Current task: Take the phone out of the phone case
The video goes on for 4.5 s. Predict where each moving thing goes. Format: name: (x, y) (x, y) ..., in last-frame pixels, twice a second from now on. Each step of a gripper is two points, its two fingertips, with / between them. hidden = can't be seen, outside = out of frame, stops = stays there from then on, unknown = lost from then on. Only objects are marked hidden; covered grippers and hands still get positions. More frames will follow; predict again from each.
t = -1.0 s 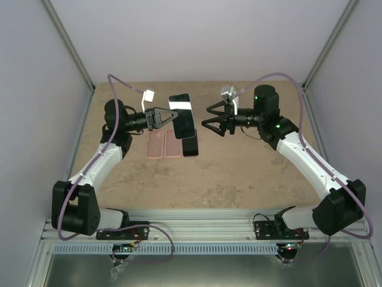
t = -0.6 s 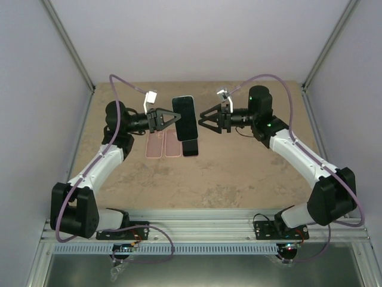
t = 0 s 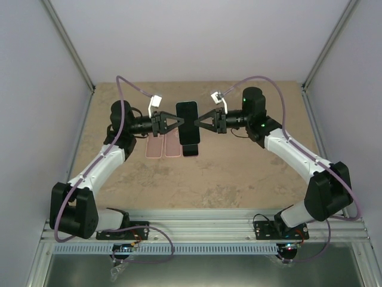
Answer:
black phone in light blue case: (188, 123) (196, 125) (207, 134) (209, 138) stops
robot's left gripper: (184, 120)/(184, 120) (178, 110)/(186, 114) (171, 108)/(184, 111) (168, 109)/(181, 111) (169, 110)/(182, 112) (169, 111)/(182, 112) (170, 111)/(182, 111) (169, 112)/(181, 112) (151, 101)/(166, 100) (112, 108)/(130, 104)
robot's right gripper: (195, 122)/(195, 122) (204, 124)/(204, 124) (213, 133)/(213, 133) (214, 138)/(214, 138) (213, 138)/(214, 138) (213, 139)/(214, 139) (212, 137)/(216, 141) (211, 132)/(220, 138) (219, 120)/(230, 122) (256, 107)/(270, 104)

